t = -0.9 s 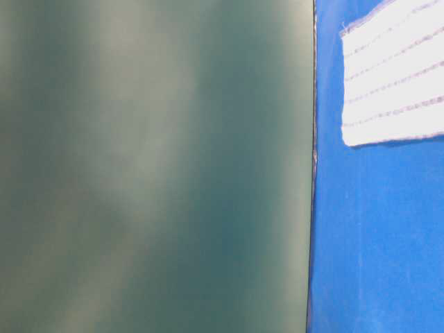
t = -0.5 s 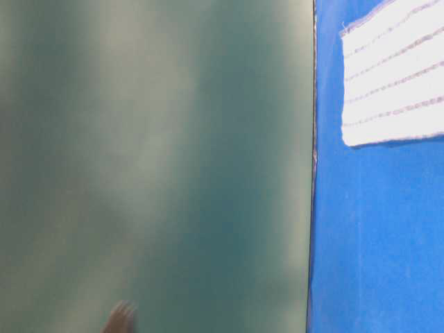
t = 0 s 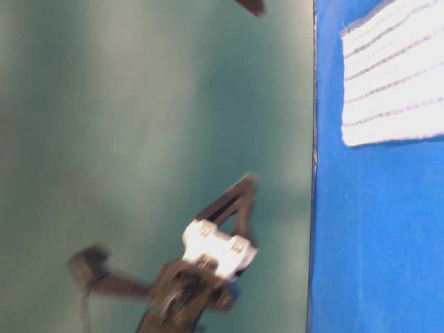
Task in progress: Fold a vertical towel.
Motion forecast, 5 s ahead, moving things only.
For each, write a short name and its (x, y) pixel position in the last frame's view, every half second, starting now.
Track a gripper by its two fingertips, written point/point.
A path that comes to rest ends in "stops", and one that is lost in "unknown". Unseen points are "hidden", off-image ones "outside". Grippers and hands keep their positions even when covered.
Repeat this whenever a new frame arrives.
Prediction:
white striped towel: (398, 76) (398, 76) (397, 76) (396, 75) (393, 73) (388, 70) (383, 68) (407, 64) (417, 66) stops
left gripper: (248, 176)/(255, 178) (311, 144)/(317, 147) (343, 134)/(348, 137) (346, 135)/(351, 138) (343, 134)/(349, 137) (340, 132)/(347, 136) (336, 130)/(345, 134) (401, 126)/(408, 131) (443, 126)/(443, 132) (443, 122)/(443, 130) (443, 117)/(443, 130)
right gripper: (259, 15)/(263, 11) (325, 44)/(330, 39) (348, 54)/(353, 49) (345, 53)/(349, 49) outside outside outside outside outside outside outside

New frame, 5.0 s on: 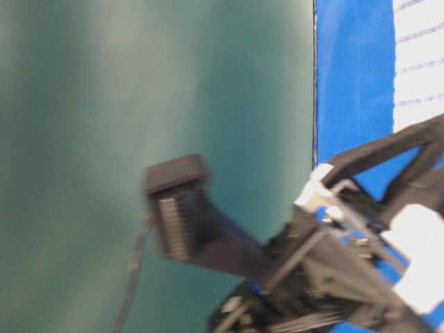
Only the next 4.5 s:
left gripper: (443, 117)/(443, 130) (262, 155)/(292, 177) (126, 268)/(136, 274) outside outside outside outside outside outside outside

